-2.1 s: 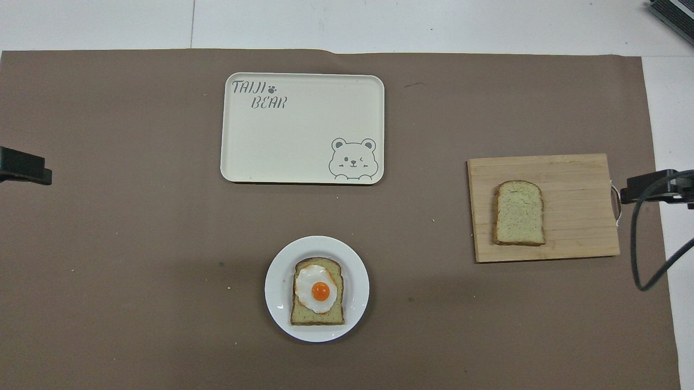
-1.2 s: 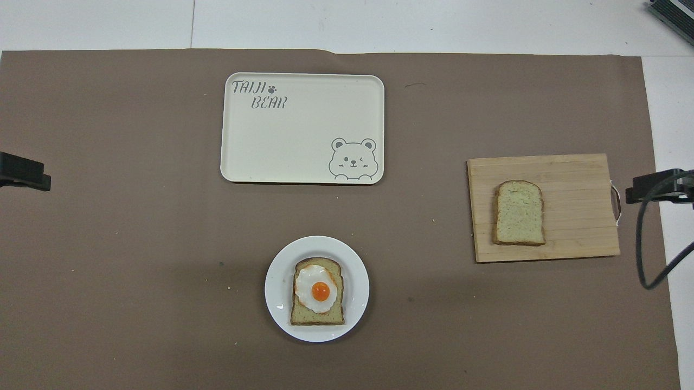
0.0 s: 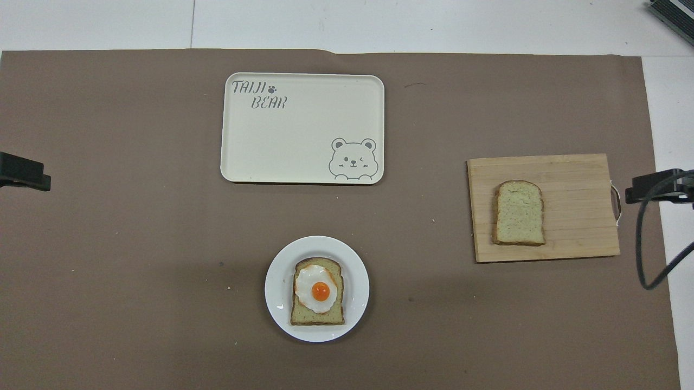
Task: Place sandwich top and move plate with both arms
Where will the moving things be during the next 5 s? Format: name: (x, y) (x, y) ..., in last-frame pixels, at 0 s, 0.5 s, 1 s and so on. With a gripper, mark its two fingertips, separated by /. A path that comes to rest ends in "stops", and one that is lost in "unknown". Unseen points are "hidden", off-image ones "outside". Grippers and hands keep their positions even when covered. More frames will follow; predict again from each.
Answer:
robot's right gripper: (693, 201)/(630, 196) (689, 196)/(625, 192) (693, 195)/(629, 191) outside/(633, 192) outside/(630, 191) outside/(629, 191) (693, 196)/(629, 192) (693, 198)/(628, 194) (685, 197)/(622, 195) (641, 190)/(587, 191) (597, 180)/(552, 182)

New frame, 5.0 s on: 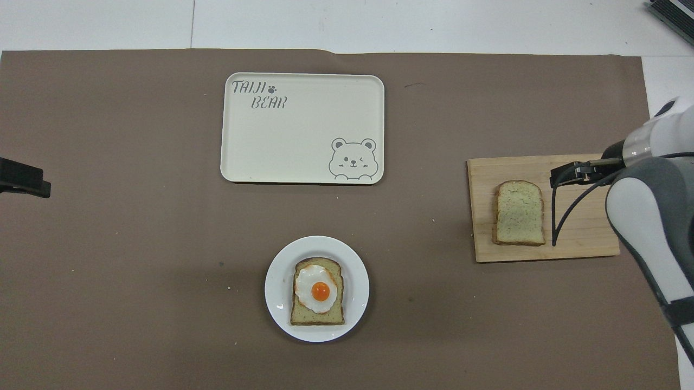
plain bread slice: (519, 213) (519, 213) (519, 213) (519, 213) (519, 213) (518, 213) (517, 209) (512, 207) (507, 212) (484, 221) (429, 235)
robot's right gripper: (598, 180)/(553, 182) (572, 185)/(535, 190) (558, 195)/(524, 201) (556, 202)/(523, 205) (541, 204)/(530, 205) (538, 204)/(535, 204) (537, 200)/(535, 200) (541, 194)/(539, 194) (532, 202)/(530, 202) (502, 212)/(500, 212) (449, 225)/(447, 225)

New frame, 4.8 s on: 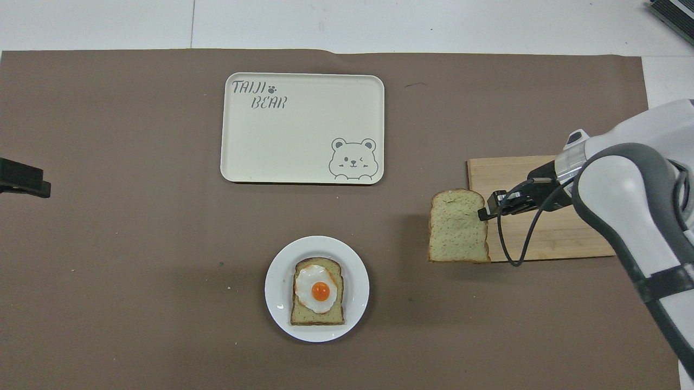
plain bread slice: (459, 226) (399, 246) (368, 262) (343, 279) (326, 290) (323, 292) (311, 297) (315, 297) stops
robot's left gripper: (42, 190)/outside (42, 190)/outside (42, 190)/outside (42, 190)/outside (42, 190)/outside (42, 190)/outside (42, 190)/outside (42, 190)/outside (42, 190)/outside (64, 189)/(3, 194) (117, 197)/(71, 202)
robot's right gripper: (475, 217)/(473, 217) (420, 235)/(418, 235) (385, 260)/(383, 260) (364, 272)/(362, 272) (348, 282)/(346, 282) (345, 281)/(343, 282) (333, 287)/(331, 287) (339, 285)/(336, 286) (345, 282)/(329, 285) (385, 251)/(348, 261) (456, 207)/(416, 215)

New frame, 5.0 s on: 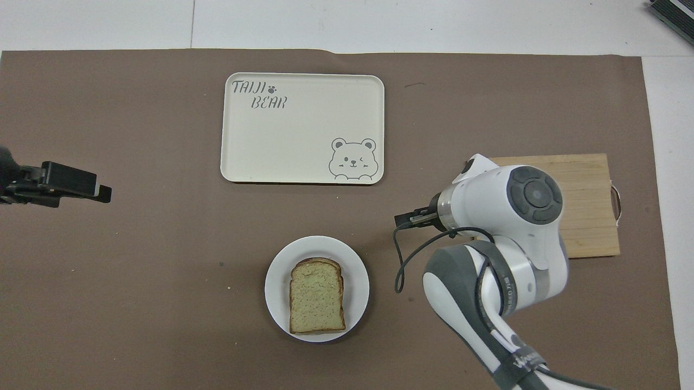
plain bread slice: (317, 298) (317, 298) (317, 298) (317, 298) (317, 298) (317, 298) (317, 298) (317, 298) (318, 300) (320, 298) (310, 261)
round white plate: (317, 289) (317, 289) (317, 289) (317, 289) (317, 289) (317, 289) (317, 289) (317, 289) (319, 290) (319, 288) (310, 251)
dark-crusted bread slice: (318, 292) (318, 292) (318, 292) (318, 292) (318, 292) (318, 292) (318, 292) (319, 292) (320, 293) (320, 293) (312, 257)
robot's left gripper: (122, 199)/(78, 203) (170, 212)/(138, 216) (202, 235)/(178, 232) (241, 259)/(219, 254) (263, 276)/(243, 272) (272, 284)/(256, 280) (277, 291)/(267, 287) (280, 292)/(275, 290) (279, 290)/(278, 290) (277, 285)/(276, 285) (263, 242)/(263, 242)
robot's right gripper: (463, 206)/(423, 213) (518, 186)/(473, 193) (574, 166)/(524, 168) (628, 170)/(572, 169) (667, 179)/(605, 177) outside/(639, 183) outside/(651, 192) outside/(648, 195) stops

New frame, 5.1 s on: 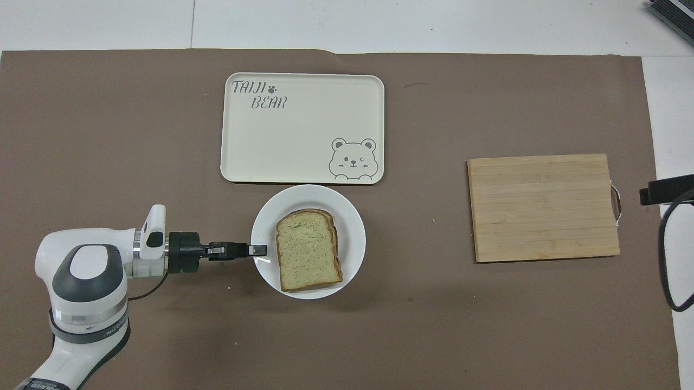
plain bread slice: (307, 251) (303, 205) (297, 147) (301, 140) (300, 144) stops
round white plate: (308, 242) (306, 197) (299, 141) (303, 135) (302, 140) stops
dark-crusted bread slice: (310, 247) (308, 204) (300, 148) (304, 143) (303, 146) stops
robot's left gripper: (261, 232)/(260, 232) (252, 178)/(252, 179) (261, 139)/(261, 140) (262, 143)/(261, 144) (264, 146)/(263, 147) (249, 125)/(239, 136) (214, 118)/(194, 127) (148, 127)/(110, 131) (65, 161)/(5, 162) (51, 181)/outside (48, 183)/outside

